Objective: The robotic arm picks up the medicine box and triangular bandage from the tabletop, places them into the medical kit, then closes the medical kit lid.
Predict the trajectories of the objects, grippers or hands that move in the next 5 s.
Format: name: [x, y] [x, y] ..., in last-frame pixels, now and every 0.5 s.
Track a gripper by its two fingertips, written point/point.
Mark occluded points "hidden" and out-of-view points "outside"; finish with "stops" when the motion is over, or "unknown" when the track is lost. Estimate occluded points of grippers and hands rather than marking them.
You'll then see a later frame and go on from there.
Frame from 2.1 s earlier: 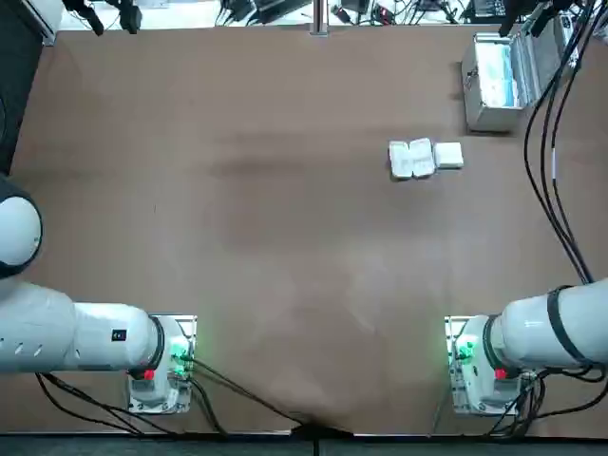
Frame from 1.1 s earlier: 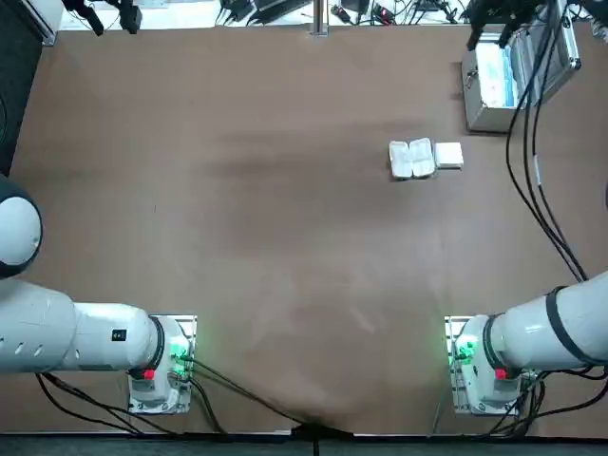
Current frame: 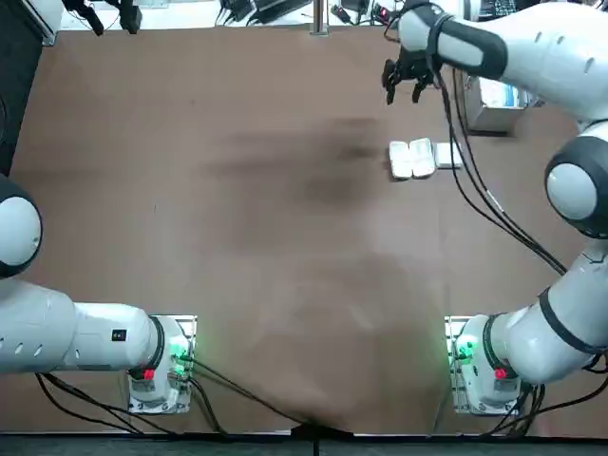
white triangular bandage pack: [411, 159] [411, 159] [411, 159] [411, 159] [411, 159] [411, 157] [409, 149] [420, 126] [447, 92] [478, 67] [492, 61]
right gripper: [389, 103]/[415, 102] [382, 134]/[403, 131] [381, 148]/[401, 145] [383, 156]/[400, 153] [385, 159]/[398, 157] [390, 158]/[397, 156] [393, 140]/[399, 139] [407, 113]/[412, 112] [433, 81]/[438, 79] [463, 60]/[468, 58] [484, 56]/[488, 54]

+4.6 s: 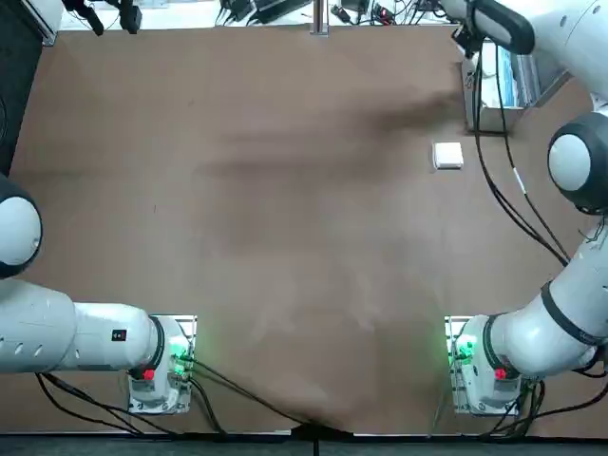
white triangular bandage pack: [484, 65] [494, 60] [504, 55] [505, 62] [505, 70] [504, 78] [504, 81] stops
right gripper: [468, 58]/[473, 56] [487, 55]/[491, 53] [505, 53]/[509, 51] [508, 58]/[512, 58] [508, 65]/[512, 67] [507, 72]/[512, 75] [507, 73]/[515, 85] [507, 75]/[520, 99] [506, 75]/[517, 101] [500, 69]/[511, 89] [472, 98]/[485, 79]

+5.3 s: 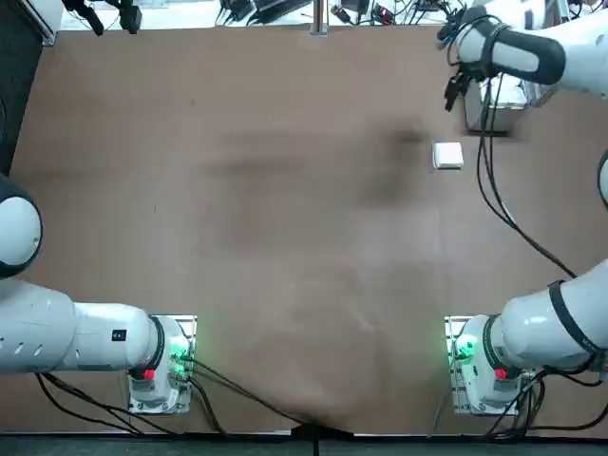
small white medicine box: [447, 155] [447, 155] [447, 155] [447, 155] [447, 155] [447, 155] [449, 153] [453, 147] [454, 120] [461, 82] [505, 44]
right gripper: [447, 110]/[463, 94] [422, 133]/[439, 123] [420, 150]/[437, 142] [422, 152]/[438, 144] [426, 155]/[439, 148] [431, 156]/[438, 151] [434, 153]/[440, 149] [438, 141]/[443, 138] [450, 108]/[454, 105] [463, 68]/[468, 65] [501, 27]/[507, 25]

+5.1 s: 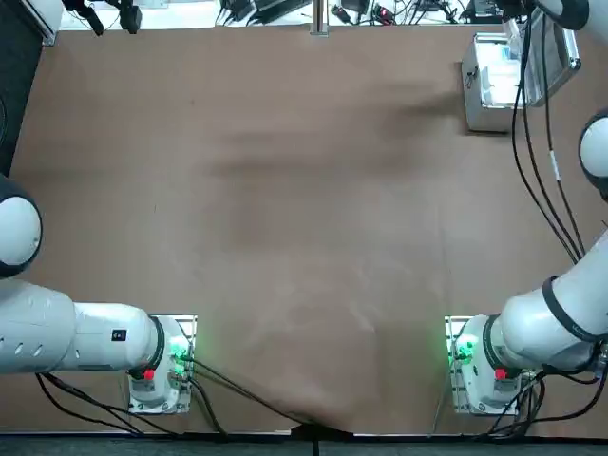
small white medicine box: [513, 37] [498, 28] [501, 29] [513, 35] [516, 35] [517, 33] [518, 32] [519, 39] [518, 42] [510, 46] [501, 48]
right gripper: [508, 20]/[514, 18] [509, 16]/[515, 15] [515, 18]/[521, 16] [521, 23]/[527, 21] [524, 22]/[529, 21] [525, 20]/[531, 19] [526, 20]/[532, 19] [526, 28]/[531, 26] [520, 32]/[527, 30] [508, 32]/[517, 31] [495, 33]/[512, 32]

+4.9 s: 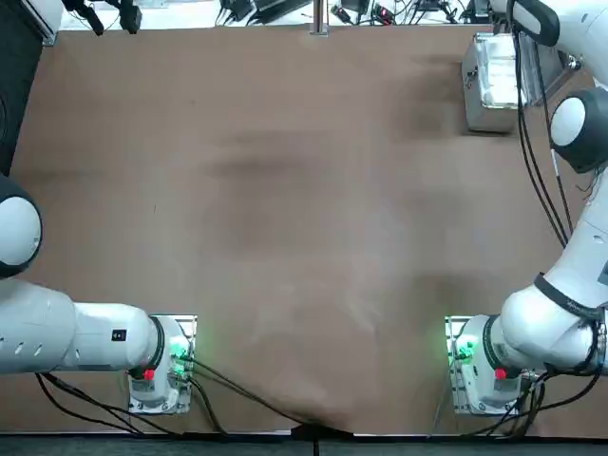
silver medical kit lid: [548, 50] [548, 50] [548, 50] [548, 50] [548, 50] [546, 50] [538, 50] [523, 57] [508, 63] stops
right gripper: [495, 33]/[511, 32] [493, 30]/[519, 32] [518, 14]/[542, 14] outside [586, 22]/[593, 30] [570, 34]/[573, 21] [555, 31]/[559, 19] [533, 26]/[547, 18] [511, 22]/[534, 16] [492, 22]/[517, 18] [474, 24]/[500, 20]

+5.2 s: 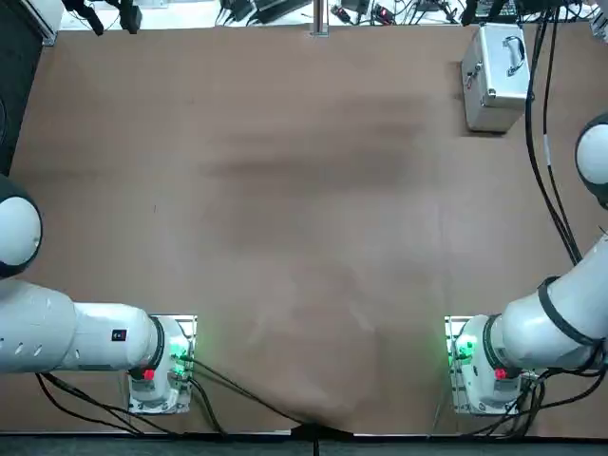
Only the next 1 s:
right gripper: [465, 25]/[491, 21] [484, 29]/[515, 26] [508, 33]/[542, 31]

